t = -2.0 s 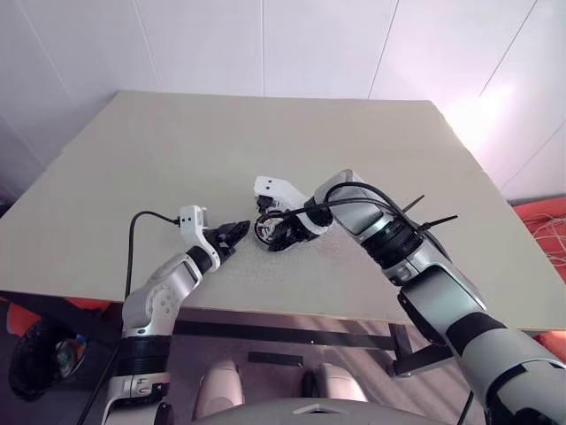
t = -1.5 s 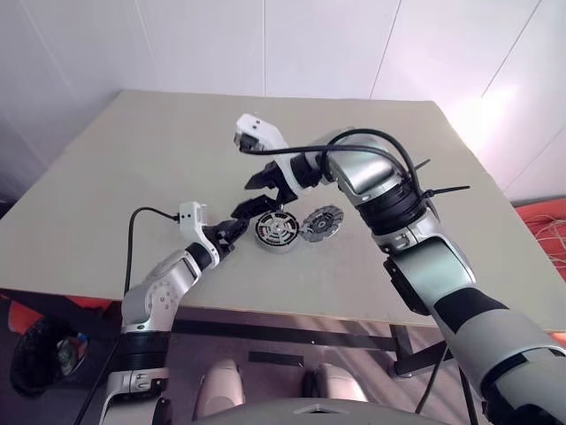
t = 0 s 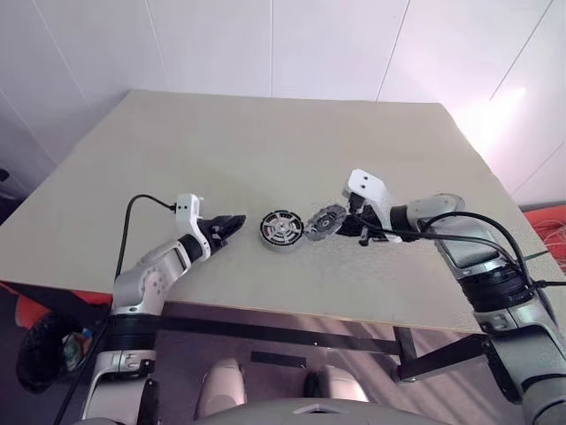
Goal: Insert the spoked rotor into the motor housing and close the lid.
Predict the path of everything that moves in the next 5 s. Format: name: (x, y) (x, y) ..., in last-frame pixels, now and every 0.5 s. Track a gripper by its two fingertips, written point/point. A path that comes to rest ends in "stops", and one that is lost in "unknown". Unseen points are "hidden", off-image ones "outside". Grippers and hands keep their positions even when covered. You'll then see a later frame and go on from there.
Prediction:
round grey motor lid: (325, 222) (307, 222) (289, 221) (282, 223) stops
left gripper: (244, 214)/(246, 217) (242, 216)/(244, 218) (240, 217)/(241, 220) (236, 217)/(238, 219) (232, 214)/(234, 216) (232, 211)/(234, 214) (233, 211)/(235, 213) (235, 212)/(237, 214) (237, 216)/(239, 219) stops
right gripper: (333, 227)/(332, 230) (307, 224)/(306, 228) (282, 221)/(280, 225) (270, 222)/(268, 226) (275, 220)/(273, 225) (280, 210)/(275, 219) (276, 196)/(264, 216) (283, 199)/(266, 223) (281, 206)/(265, 235) stops

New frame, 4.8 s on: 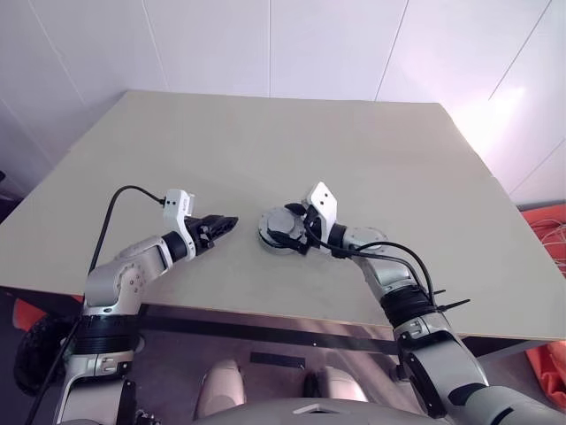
left gripper: (236, 217)/(238, 220) (236, 217)/(238, 219) (235, 216)/(237, 218) (235, 216)/(237, 218) (235, 216)/(237, 218) (235, 216)/(237, 218) (235, 216)/(237, 218) (235, 216)/(236, 218) (236, 217)/(238, 219) (238, 219)/(240, 222) (260, 215)/(261, 217)

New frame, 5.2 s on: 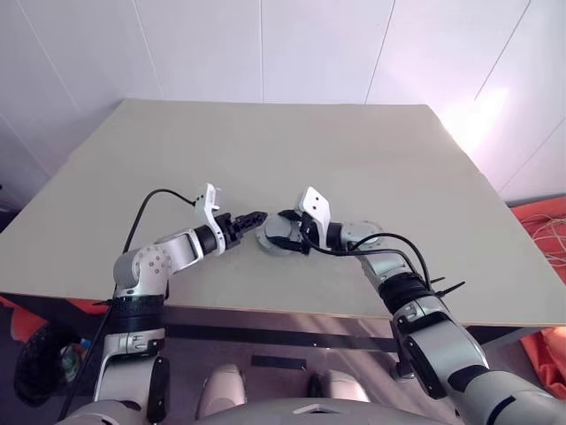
left gripper: (266, 212)/(267, 215) (264, 209)/(264, 212) (274, 211)/(274, 214) (268, 219)/(268, 221) (262, 219)/(262, 222) (262, 216)/(262, 219) (269, 199)/(268, 202) (272, 224)/(272, 227) (268, 220)/(268, 223) stops
right gripper: (278, 212)/(266, 237) (277, 213)/(266, 238) (277, 214)/(266, 238) (276, 214)/(266, 240) (278, 213)/(266, 244) (278, 213)/(266, 243) (279, 212)/(266, 243) (279, 212)/(266, 243) (283, 207)/(270, 232) (285, 193)/(269, 213) (294, 197)/(294, 200)

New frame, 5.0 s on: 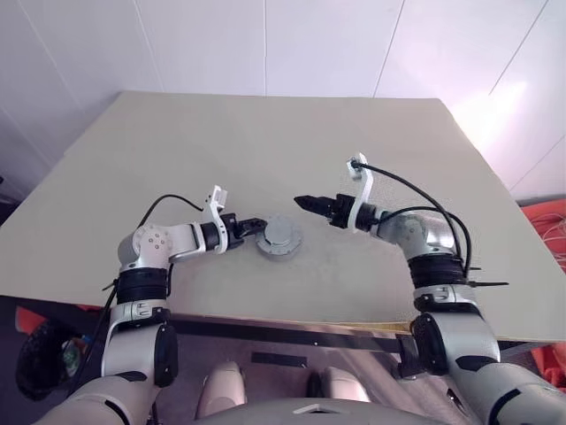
round grey motor housing: (279, 240) (280, 240) (279, 240) (277, 237) (275, 236) (274, 235) (273, 229) (275, 214) (269, 182) (264, 174) (256, 175)
round grey motor lid: (279, 236) (280, 235) (279, 235) (277, 232) (275, 232) (274, 230) (273, 225) (275, 209) (269, 176) (263, 168) (256, 168)
left gripper: (267, 221)/(267, 224) (267, 222)/(267, 225) (265, 222)/(265, 225) (262, 222)/(262, 225) (260, 219)/(260, 221) (258, 216)/(258, 218) (253, 205)/(253, 207) (243, 194)/(243, 197) (225, 181)/(226, 186) (228, 172)/(231, 185) (230, 163)/(236, 183)
right gripper: (294, 197)/(294, 200) (290, 218)/(290, 221) (283, 233)/(284, 236) (267, 228)/(273, 241) (271, 228)/(274, 240) (270, 225)/(274, 237) (270, 216)/(274, 230) (274, 200)/(276, 216) (271, 167)/(271, 185) (265, 158)/(267, 177) (257, 158)/(259, 178)

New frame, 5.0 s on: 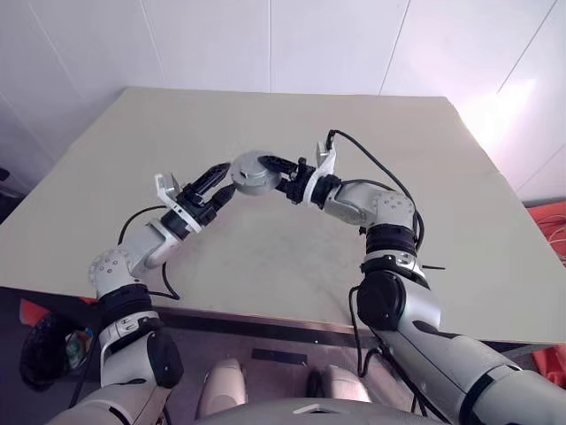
round grey motor housing: (256, 175) (251, 179) (249, 182) (249, 182) (244, 185) (213, 185) (183, 195) (172, 204) (159, 211) (147, 214) (158, 209)
round grey motor lid: (256, 168) (251, 172) (249, 174) (249, 175) (244, 179) (213, 180) (183, 189) (172, 200) (159, 206) (147, 209) (157, 203)
left gripper: (230, 163)/(236, 183) (239, 160)/(243, 182) (244, 163)/(245, 184) (243, 164)/(244, 185) (239, 168)/(240, 188) (209, 169)/(211, 189) (177, 180)/(181, 198) (166, 191)/(169, 208) (148, 195)/(155, 214) (115, 202)/(126, 220) (122, 187)/(142, 198)
right gripper: (257, 158)/(259, 178) (252, 161)/(255, 181) (249, 164)/(254, 183) (248, 162)/(254, 183) (252, 154)/(263, 182) (269, 153)/(279, 174) (283, 153)/(292, 174) (281, 155)/(290, 176) (281, 156)/(291, 177) (280, 159)/(290, 179) (290, 177)/(292, 197)

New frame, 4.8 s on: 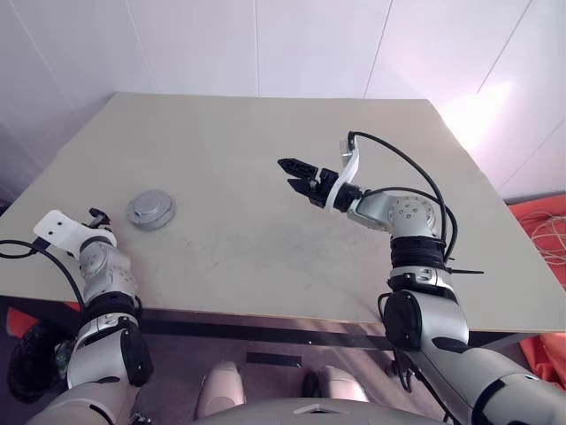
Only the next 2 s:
round grey motor housing: (151, 211) (169, 205) (161, 208) stops
round grey motor lid: (150, 205) (168, 200) (160, 203) stops
left gripper: (92, 209)/(104, 222) (168, 153)/(198, 162) (225, 203)/(246, 216) (227, 201)/(250, 214) (231, 197)/(254, 209)
right gripper: (277, 161)/(287, 180) (309, 201)/(300, 223) (318, 194)/(299, 216) (327, 195)/(306, 215) (330, 190)/(307, 210)

